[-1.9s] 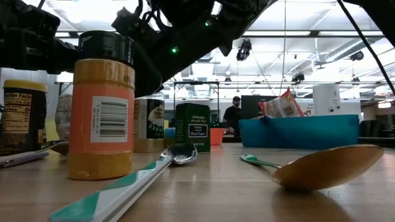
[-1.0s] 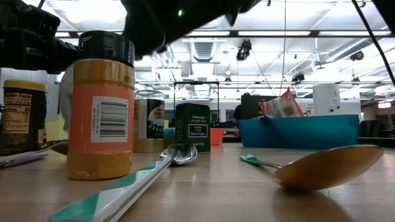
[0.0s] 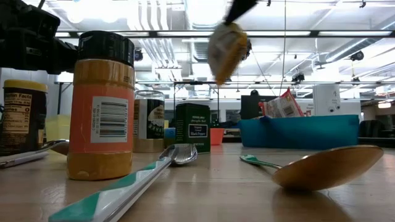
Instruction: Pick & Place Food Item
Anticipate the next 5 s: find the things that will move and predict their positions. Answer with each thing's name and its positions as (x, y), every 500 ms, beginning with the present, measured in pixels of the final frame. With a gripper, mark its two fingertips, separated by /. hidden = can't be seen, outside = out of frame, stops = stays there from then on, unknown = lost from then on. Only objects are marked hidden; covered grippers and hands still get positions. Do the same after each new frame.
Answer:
yellow snack bag: (226, 53) (273, 64) (293, 82) (306, 103) (316, 119) (318, 117) stops
robot's right gripper: (227, 25)/(227, 25) (277, 37)/(277, 37) (311, 69)/(311, 69) (322, 100)/(322, 100) (308, 100)/(309, 100) (294, 94)/(305, 89) (257, 57)/(269, 58) (236, 39)/(243, 43) (258, 17)/(255, 25) (296, 28)/(290, 34) (315, 22)/(307, 28)

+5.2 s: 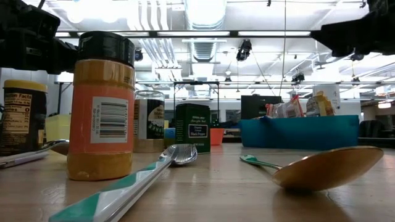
robot's right gripper: (319, 31)/(310, 36) (321, 28)/(311, 34) (321, 27)/(311, 35) (321, 27)/(311, 35) (321, 27)/(311, 35) (321, 28)/(311, 36) (321, 28)/(311, 36) (316, 16)/(308, 26) (275, 25)/(271, 31) (221, 39)/(216, 41) (196, 77)/(189, 80)

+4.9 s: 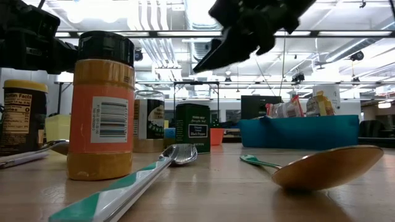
green black pepper tin: (193, 128) (193, 128) (194, 128) (194, 128) (194, 128) (193, 128) (193, 128) (193, 128) (208, 94) (272, 50) (369, 32)
robot's right gripper: (200, 70)/(193, 73) (195, 98)/(187, 99) (198, 105)/(190, 106) (203, 114)/(194, 114) (203, 118)/(194, 118) (200, 118)/(195, 118) (200, 118)/(195, 118) (199, 118)/(195, 118) (208, 85)/(206, 89) (273, 34)/(272, 40) (383, 10)/(380, 21)

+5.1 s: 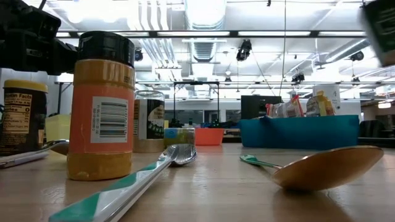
robot's right gripper: outside outside outside outside outside outside (344, 15)/(344, 21) (273, 13)/(271, 19) (232, 60)/(228, 63) (202, 106)/(199, 107) (178, 120)/(177, 119)

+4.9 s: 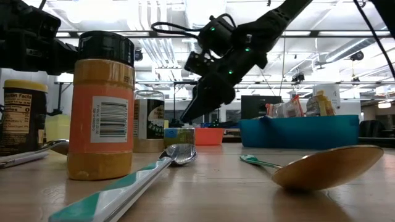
spice jar with olive green label: (173, 138) (172, 138) (177, 139) (177, 138) (174, 136) (174, 136) (175, 136) (177, 135) (188, 126) (213, 101) (252, 64)
robot's right gripper: (182, 121)/(180, 120) (175, 137)/(174, 135) (191, 148)/(191, 148) (195, 145)/(195, 145) (189, 141)/(189, 141) (189, 141)/(189, 141) (191, 142)/(191, 142) (191, 143)/(191, 143) (202, 140)/(202, 141) (223, 111)/(225, 114) (270, 67)/(270, 75)

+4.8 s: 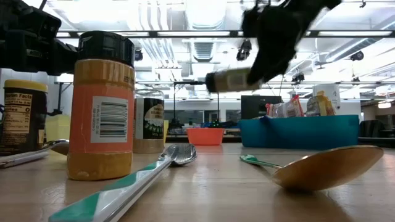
spice jar with olive green label: (234, 81) (283, 43) (351, 19) (394, 0) hidden hidden hidden hidden hidden hidden hidden
robot's right gripper: (248, 84)/(250, 89) (303, 41)/(298, 55) outside/(392, 23) outside outside outside outside outside outside outside (352, 4)/(353, 15)

